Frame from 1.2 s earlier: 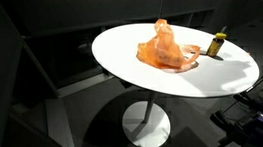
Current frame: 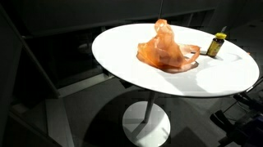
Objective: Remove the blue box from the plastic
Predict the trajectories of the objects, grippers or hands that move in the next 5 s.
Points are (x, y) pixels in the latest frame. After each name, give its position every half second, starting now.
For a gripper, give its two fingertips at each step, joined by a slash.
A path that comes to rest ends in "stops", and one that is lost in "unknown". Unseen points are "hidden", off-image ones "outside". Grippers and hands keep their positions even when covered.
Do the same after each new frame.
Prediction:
gripper: outside outside (256, 0)/(243, 0) (249, 10)/(236, 11) (224, 21)/(218, 23) (198, 29)/(198, 33) (188, 28)/(188, 33) (186, 31)/(185, 35) (173, 38)/(173, 44) (165, 40)/(165, 46) (161, 43)/(162, 49)

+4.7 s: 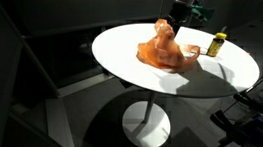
small blue box: hidden hidden hidden hidden (169, 39) (175, 35) (184, 31) (193, 30) (200, 31) (201, 41) (202, 44)
gripper: (163, 41)/(164, 47) (161, 44)/(162, 50) (159, 46)/(160, 52) (158, 45)/(158, 49) (162, 39)/(162, 42) (174, 34)/(175, 35) (182, 27)/(180, 28) (194, 24)/(189, 25) (203, 31)/(198, 32) (206, 39)/(200, 41) (202, 38)/(195, 39)

